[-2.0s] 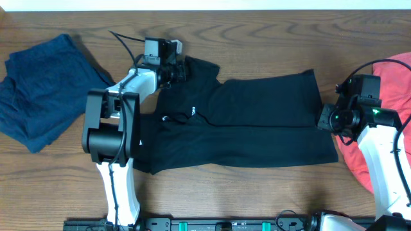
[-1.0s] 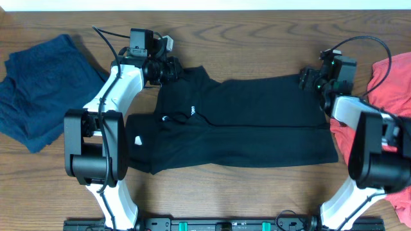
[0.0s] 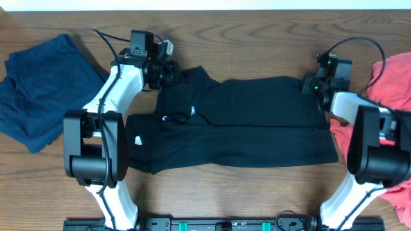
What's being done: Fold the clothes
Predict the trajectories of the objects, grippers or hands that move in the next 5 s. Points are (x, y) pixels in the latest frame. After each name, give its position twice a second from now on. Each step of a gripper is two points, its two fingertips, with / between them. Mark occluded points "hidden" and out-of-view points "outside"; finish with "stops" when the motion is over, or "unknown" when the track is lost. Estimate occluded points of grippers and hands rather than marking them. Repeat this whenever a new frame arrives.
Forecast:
black T-shirt: (230, 124) (226, 134) (225, 138) stops
robot's left gripper: (181, 78)/(181, 78) (171, 109)/(172, 109) (166, 132)/(167, 132) (159, 154)/(167, 152) (169, 120)/(183, 117) (187, 118)/(200, 118) (185, 152)/(186, 152) (190, 143)/(197, 143) (194, 137)/(198, 136) (217, 153)/(222, 152) (194, 134)/(207, 131)
robot's right gripper: (309, 79)/(309, 79) (323, 110)/(323, 110) (335, 127)/(335, 127) (339, 132)/(341, 132) (337, 131)/(344, 133) stops

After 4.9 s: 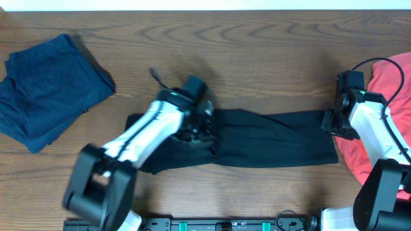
black T-shirt: (225, 138) (225, 138) (225, 138) (223, 141) (222, 142) (222, 142) (224, 142) (223, 141) (213, 142) (204, 144) (204, 143)
robot's left gripper: (207, 143)/(217, 142) (157, 123)/(172, 118) (156, 128)/(162, 125) (152, 144)/(153, 144) (147, 140)/(151, 139) (138, 149)/(157, 142) (135, 140)/(154, 132) (133, 142)/(154, 134) stops
robot's right gripper: (334, 131)/(344, 133) (334, 131)/(344, 134) (334, 131)/(344, 134) (334, 131)/(344, 134) (326, 128)/(340, 132) (315, 139)/(329, 143) (319, 134)/(320, 134) (333, 123)/(333, 123) (277, 121)/(277, 121) (231, 133)/(239, 131) (235, 129)/(247, 126)

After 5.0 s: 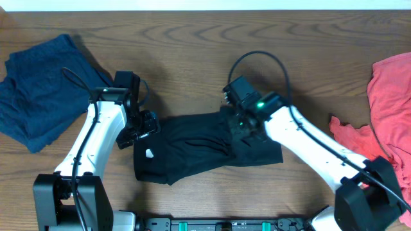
black T-shirt: (204, 143) (204, 142) (201, 146) (201, 146) (193, 144) (186, 142) (186, 140) (200, 138) (200, 140) (200, 140) (205, 137)
robot's left gripper: (132, 142)/(155, 134) (132, 142)/(155, 134) (132, 144)/(156, 135) (133, 153)/(158, 144) (146, 155)/(164, 149) (157, 154)/(158, 153) (127, 125)/(128, 124) (201, 127)/(202, 127) (218, 138)/(224, 139) (168, 114)/(176, 113) (162, 137)/(169, 136)
robot's right gripper: (235, 129)/(247, 126) (245, 136)/(255, 134) (221, 152)/(228, 148) (252, 126)/(264, 123) (255, 125)/(267, 122) (257, 126)/(269, 123) (280, 123)/(292, 122) (280, 123)/(292, 122) (280, 123)/(292, 122) (243, 125)/(256, 120) (212, 155)/(221, 149)

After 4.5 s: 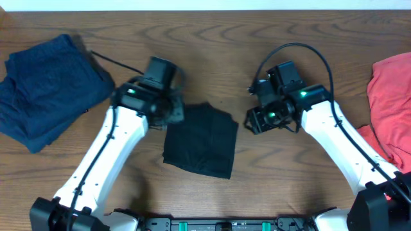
black T-shirt: (200, 140) (205, 137) (211, 134) (214, 132) (215, 131) (216, 132) (198, 113) (87, 77) (55, 91) stops
robot's left gripper: (168, 114)/(176, 113) (162, 137)/(169, 136) (162, 163)/(167, 162) (161, 139)/(178, 135) (176, 104)/(194, 103) (207, 113)/(217, 113) (186, 91)/(186, 91) (42, 61)/(43, 61) outside/(17, 70) outside/(6, 44) (25, 82)/(37, 62)
robot's right gripper: (243, 125)/(256, 120) (212, 155)/(221, 149) (218, 152)/(228, 148) (240, 110)/(252, 106) (254, 99)/(275, 93) (261, 103)/(282, 97) (262, 105)/(282, 99) stops

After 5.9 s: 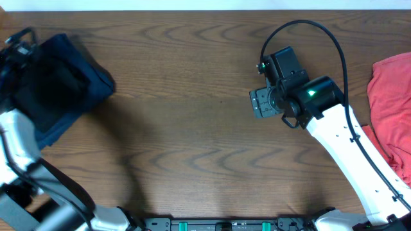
robot's left gripper: (21, 43)/(39, 28) (163, 81)/(190, 81) (149, 114)/(181, 120) (116, 127)/(155, 133) (109, 133)/(150, 138) (109, 133)/(149, 138) (108, 133)/(149, 138) (109, 133)/(149, 138) (109, 133)/(149, 138) (107, 137)/(147, 141) (108, 148)/(143, 146)
robot's right gripper: (256, 100)/(284, 93) (271, 81)/(306, 82) (306, 92)/(340, 100) (315, 118)/(352, 125) (312, 159)/(349, 167) (317, 157)/(355, 166) (312, 125)/(351, 126) (302, 128)/(338, 128) stops

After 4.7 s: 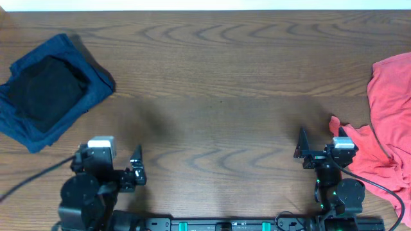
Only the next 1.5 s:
robot's left gripper: (100, 146)/(140, 147) (111, 138)/(145, 135) (112, 132)/(146, 130) (113, 132)/(147, 130)

